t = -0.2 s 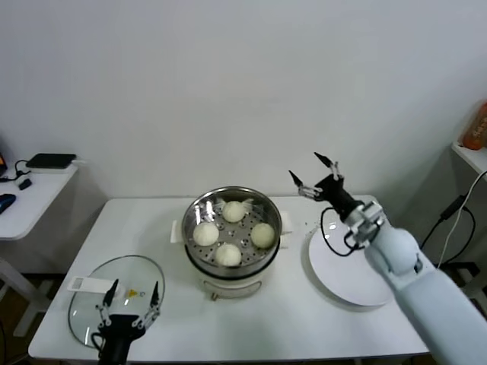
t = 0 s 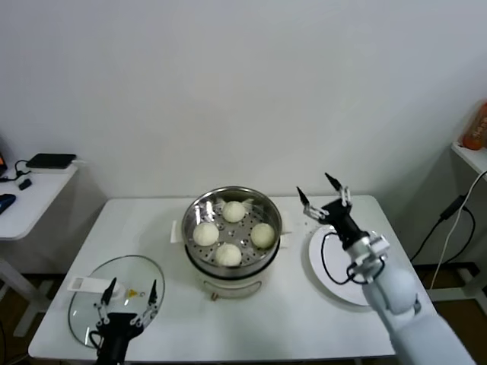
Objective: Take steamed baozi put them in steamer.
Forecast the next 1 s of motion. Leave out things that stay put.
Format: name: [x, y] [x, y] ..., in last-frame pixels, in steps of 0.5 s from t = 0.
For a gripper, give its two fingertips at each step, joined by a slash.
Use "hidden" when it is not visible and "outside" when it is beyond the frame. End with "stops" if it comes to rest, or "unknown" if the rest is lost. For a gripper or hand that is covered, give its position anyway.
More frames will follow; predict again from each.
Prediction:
robot's right gripper: [323, 170]/[295, 184] [339, 229]/[310, 237] [344, 251]/[314, 256]

